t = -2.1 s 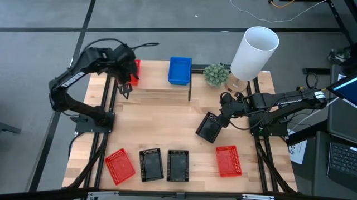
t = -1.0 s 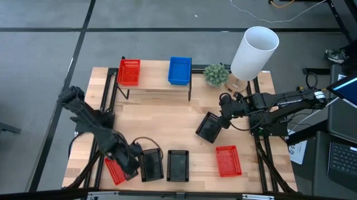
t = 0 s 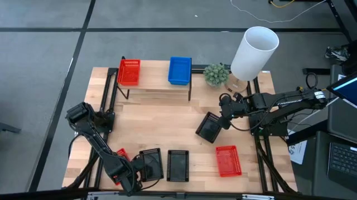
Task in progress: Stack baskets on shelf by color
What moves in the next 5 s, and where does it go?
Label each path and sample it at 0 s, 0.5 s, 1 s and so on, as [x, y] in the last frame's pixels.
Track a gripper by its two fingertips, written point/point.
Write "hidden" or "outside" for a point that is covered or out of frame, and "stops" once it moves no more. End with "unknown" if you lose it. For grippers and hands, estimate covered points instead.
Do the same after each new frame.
red plastic basket: [120, 166] [120, 169] [128, 147] [137, 99] [128, 63] [128, 69] [121, 69] [128, 69] [129, 68] [128, 70] [129, 71]
robot's left gripper: [134, 175]/[135, 177] [137, 180]/[137, 180] [144, 162]/[144, 162] [150, 103]/[150, 103] [139, 79]/[139, 79] [135, 87]/[135, 87] [128, 84]/[128, 84] [136, 83]/[136, 83] [133, 78]/[133, 78] stops

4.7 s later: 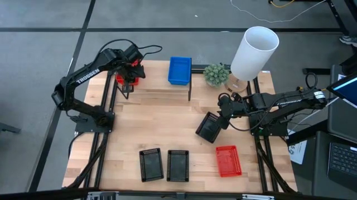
red plastic basket: [228, 161] [228, 161] [228, 161] [228, 161] [228, 160] [233, 162] [217, 145] [186, 106] [166, 94] [155, 107] [151, 113]
robot's left gripper: [135, 79]/[135, 80] [134, 75]/[134, 77] [129, 84]/[129, 86] [123, 83]/[124, 86] [119, 82]/[120, 85] [120, 82]/[121, 84] [119, 82]/[120, 85] [120, 92]/[121, 94] [124, 105]/[124, 107] [130, 111]/[130, 113] [131, 112]/[131, 114]
robot's right gripper: [218, 112]/[220, 109] [218, 112]/[220, 109] [219, 132]/[220, 129] [234, 168]/[234, 164] [231, 178]/[230, 174] [233, 179]/[233, 177] [230, 170]/[230, 170] [183, 119]/[183, 119] [170, 89]/[170, 89] [161, 123]/[161, 123] [156, 125]/[156, 125]

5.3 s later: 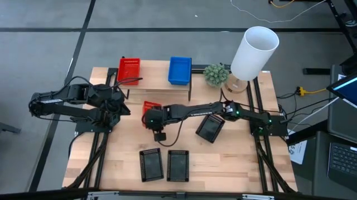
red plastic basket: [152, 114] [151, 114] [149, 114] [149, 114] [149, 114] [149, 114] [149, 114] [149, 114] [149, 114] [145, 104] [138, 86]
robot's left gripper: [131, 112]/[131, 114] [131, 111]/[131, 113] [132, 110]/[132, 112] [132, 110]/[132, 112] [133, 108]/[133, 109] [148, 112]/[149, 114] [157, 121]/[157, 123] [158, 123]/[160, 126] [158, 123]/[159, 127] [156, 128]/[156, 129] [145, 101]/[145, 101]
robot's right gripper: [152, 127]/[152, 126] [150, 130]/[149, 123] [179, 129]/[178, 123] [191, 132]/[190, 125] [221, 133]/[221, 127] [222, 138]/[223, 132] [223, 139]/[223, 134] [220, 139]/[219, 133] [223, 137]/[221, 131] [220, 136]/[219, 130] [220, 136]/[218, 130]

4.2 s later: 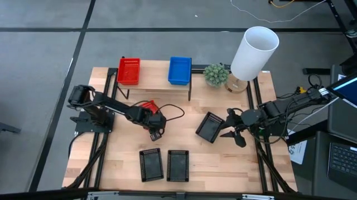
red plastic basket: [150, 114] [142, 97] [135, 79] [128, 62] [126, 62] [125, 63] [128, 66] [128, 68] [128, 69] stops
robot's left gripper: [157, 124]/[158, 128] [152, 129]/[152, 129] [137, 84]/[137, 84] [130, 75]/[130, 75] [128, 73]/[128, 73] [128, 76]/[128, 76] [129, 77]/[129, 77] [129, 76]/[129, 78] [129, 70]/[129, 73] [126, 65]/[126, 67] [127, 69]/[127, 69]

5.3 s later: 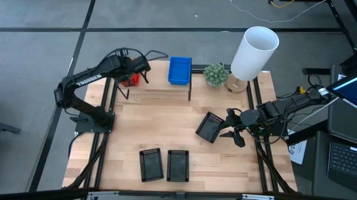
robot's left gripper: [127, 63]/[127, 63] [125, 66]/[125, 66] [126, 66]/[126, 66] [145, 72]/[145, 72] [144, 67]/[144, 67] [142, 65]/[142, 65] [146, 68]/[146, 68] [136, 78]/[137, 78] [130, 93]/[130, 93] [127, 97]/[127, 97] [141, 105]/[141, 105]
robot's right gripper: [220, 137]/[219, 130] [220, 137]/[219, 130] [220, 137]/[219, 130] [220, 137]/[219, 130] [220, 137]/[219, 130] [220, 137]/[219, 130] [220, 137]/[219, 130] [219, 135]/[218, 129] [213, 134]/[213, 128] stops

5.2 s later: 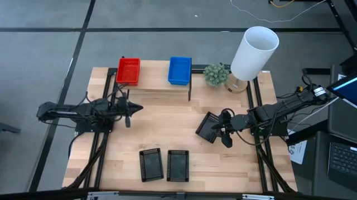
black plastic basket: [210, 127] [210, 127] [210, 127] [210, 127] [211, 127] [212, 127] [203, 119] [182, 99] [160, 79] [150, 68] [154, 67]
robot's right gripper: [211, 135]/[212, 129] [211, 135]/[211, 129] [205, 135]/[206, 130] [203, 138]/[204, 132] [204, 140]/[206, 134] [203, 140]/[206, 135] [197, 135]/[197, 135] [162, 103]/[162, 103] [149, 80]/[149, 80] [149, 83]/[149, 83] [152, 82]/[152, 82]

